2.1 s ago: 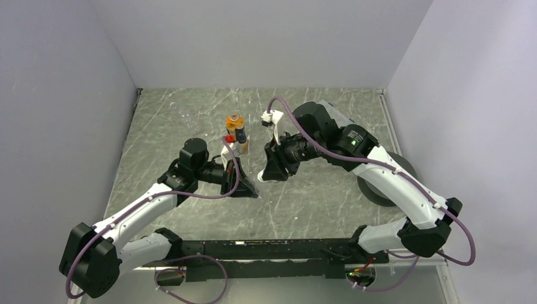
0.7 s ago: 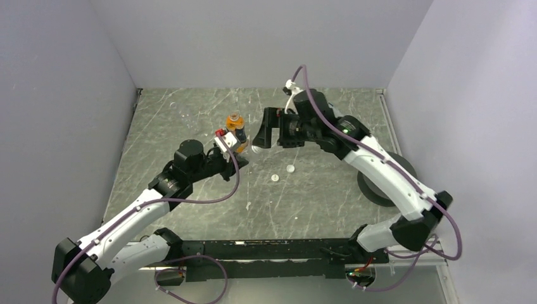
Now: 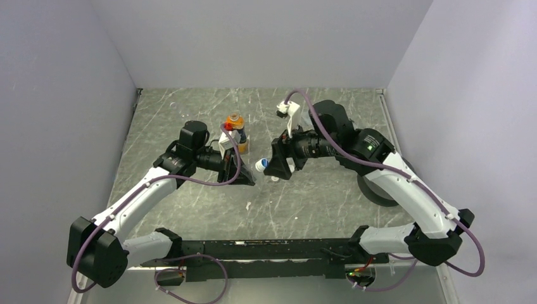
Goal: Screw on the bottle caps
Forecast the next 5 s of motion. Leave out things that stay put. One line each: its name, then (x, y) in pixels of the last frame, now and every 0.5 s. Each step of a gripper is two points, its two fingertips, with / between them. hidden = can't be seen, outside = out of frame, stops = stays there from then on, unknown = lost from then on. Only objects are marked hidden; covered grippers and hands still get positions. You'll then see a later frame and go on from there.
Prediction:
clear plastic bottle: (245, 173) (244, 174) (244, 171) (242, 166) (238, 153) (242, 157) (243, 165) (244, 170) (243, 168) (242, 163) (239, 153)
white and blue cap: (263, 165) (261, 167) (261, 163) (259, 157) (255, 143) (259, 148) (260, 157) (261, 162) (260, 159) (259, 153) (256, 142)
robot's left gripper: (255, 181)/(255, 183) (255, 182)/(254, 184) (255, 182)/(255, 183) (251, 168)/(252, 169) (243, 152)/(244, 154) (246, 160)/(247, 162) (255, 176)/(255, 177) (254, 180)/(254, 181) (254, 180)/(254, 181) (250, 165)/(251, 166) (244, 153)/(245, 154)
robot's right gripper: (265, 171)/(276, 155) (258, 171)/(267, 157) (261, 169)/(267, 162) (259, 160)/(265, 155) (252, 141)/(259, 142) (262, 133)/(286, 130) (280, 151)/(299, 138) (261, 167)/(272, 153) (259, 167)/(265, 159) (259, 155)/(265, 151) (254, 141)/(261, 142)

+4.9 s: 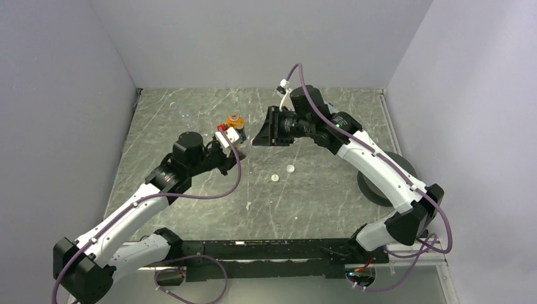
clear plastic bottle: (239, 152) (239, 160) (241, 170) (241, 170) (241, 167) (240, 164) (241, 165) (241, 168) (242, 170) (242, 169) (238, 160)
white and blue cap: (256, 141) (256, 151) (259, 161) (259, 162) (258, 158) (258, 155) (258, 156) (259, 159) (259, 163) (259, 162) (254, 152)
robot's left gripper: (244, 153)/(245, 155) (245, 165)/(245, 167) (252, 179)/(252, 181) (252, 180)/(251, 182) (252, 180)/(252, 181) (251, 171)/(251, 172) (244, 155)/(245, 157) (248, 169)/(249, 170) (252, 177)/(252, 179) (252, 177)/(252, 179) (244, 162)/(244, 163)
robot's right gripper: (254, 142)/(260, 142) (264, 141)/(285, 133) (260, 171)/(270, 157) (257, 166)/(264, 155) (257, 166)/(263, 159) (257, 160)/(262, 155) (252, 143)/(259, 142) (259, 150)/(276, 138) (257, 167)/(266, 155) (259, 165)/(264, 159) (253, 149)/(260, 147)

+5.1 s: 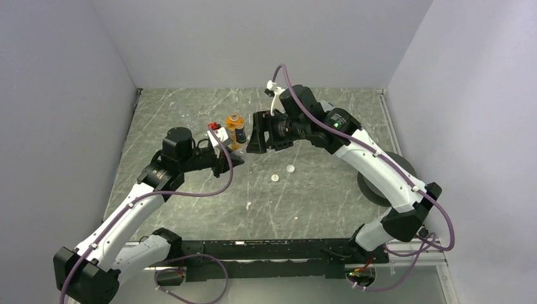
clear plastic bottle: (236, 157) (236, 156) (237, 155) (274, 146) (308, 141) (315, 136) (313, 131) (310, 126) (301, 119) (287, 114) (273, 110)
white and blue cap: (253, 148) (253, 147) (254, 145) (286, 133) (314, 126) hidden hidden hidden (306, 97) (293, 96) (278, 93)
robot's left gripper: (243, 159)/(244, 160) (243, 157)/(244, 158) (244, 156)/(245, 158) (238, 146)/(249, 167) (231, 144)/(246, 161) (225, 141)/(243, 157) (226, 142)/(243, 158) (226, 143)/(244, 158) (227, 143)/(244, 158) (214, 141)/(236, 150) (216, 133)/(238, 139)
robot's right gripper: (248, 149)/(265, 145) (248, 147)/(263, 144) (250, 146)/(257, 145) (283, 132)/(290, 132) (314, 129)/(322, 130) (316, 130)/(324, 130) (316, 129)/(324, 130) (313, 131)/(324, 131) (311, 133)/(323, 133) (286, 149)/(302, 148) (278, 148)/(295, 146)

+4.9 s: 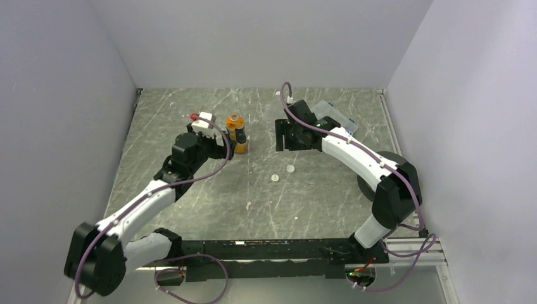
orange bottle with dark label: (237, 134) (237, 134) (237, 134) (239, 134) (240, 126) (236, 132) (237, 161) (237, 163) (237, 163) (240, 167) (244, 173)
robot's left gripper: (214, 135)/(236, 141) (223, 128)/(244, 135) (228, 135)/(247, 142) (235, 137)/(247, 141) (241, 137)/(248, 140) (230, 139)/(237, 145) (230, 169)/(234, 177) (231, 170)/(234, 179) (231, 171)/(234, 179) (234, 174)/(237, 182) (241, 182)/(242, 192)
robot's right gripper: (278, 148)/(296, 147) (280, 144)/(298, 143) (281, 149)/(299, 148) (282, 154)/(299, 152) (284, 157)/(301, 155) (274, 179)/(287, 175) (274, 184)/(286, 181) (271, 181)/(281, 178) (272, 179)/(279, 177) (278, 159)/(284, 159) (275, 143)/(279, 141)

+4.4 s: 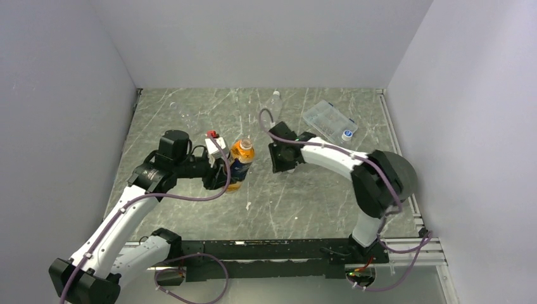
orange bottle with dark label: (239, 165) (243, 172) (248, 178) (249, 180) (250, 181) (250, 184) (250, 187) (249, 188) (249, 186) (248, 176) (250, 167)
white cap: hidden hidden (268, 150) (265, 157) (263, 164) (263, 169) (263, 173) (263, 173) (263, 170) (264, 160) (266, 152)
robot's left gripper: (233, 172)/(236, 180) (240, 181)/(242, 190) (241, 183)/(242, 193) (241, 184)/(243, 193) (242, 185)/(244, 194) (242, 189)/(243, 198) (243, 190)/(244, 199) (242, 193)/(243, 202) (241, 193)/(242, 202) (238, 178)/(241, 187) (237, 169)/(242, 177)
robot's right gripper: (276, 170)/(282, 169) (276, 144)/(281, 142) (271, 149)/(275, 146) (266, 159)/(270, 156) (264, 165)/(267, 161) (264, 172)/(268, 168) (264, 174)/(268, 169) (264, 175)/(268, 169) (263, 175)/(267, 170) (268, 160)/(273, 158) (268, 153)/(273, 152)

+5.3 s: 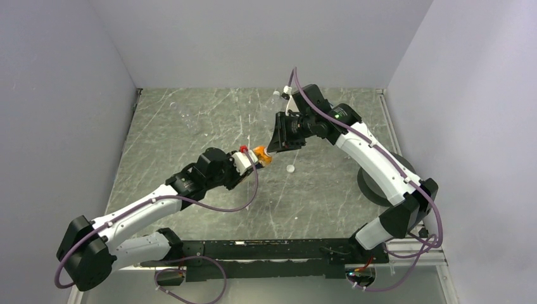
orange bottle with dark label: (253, 164) (256, 162) (263, 163) (265, 171) (265, 180) (265, 186) stops
white cap: (268, 150) (272, 149) (277, 149) (278, 155) (278, 163) (277, 169) (277, 170) (276, 171) (276, 170) (275, 169) (273, 166)
robot's left gripper: (240, 167)/(245, 175) (247, 165)/(253, 173) (254, 167)/(259, 174) (255, 172)/(260, 179) (259, 183)/(262, 192) (255, 191)/(257, 200) (255, 192)/(257, 201) (255, 192)/(257, 201) (255, 191)/(257, 200) (255, 192)/(257, 201) (259, 191)/(261, 199)
robot's right gripper: (269, 150)/(275, 150) (272, 147)/(278, 147) (273, 144)/(283, 144) (275, 141)/(289, 141) (269, 158)/(280, 148) (271, 164)/(281, 152) (272, 168)/(281, 157) (272, 169)/(279, 160) (272, 170)/(279, 162) (273, 168)/(278, 162) (269, 162)/(274, 156)

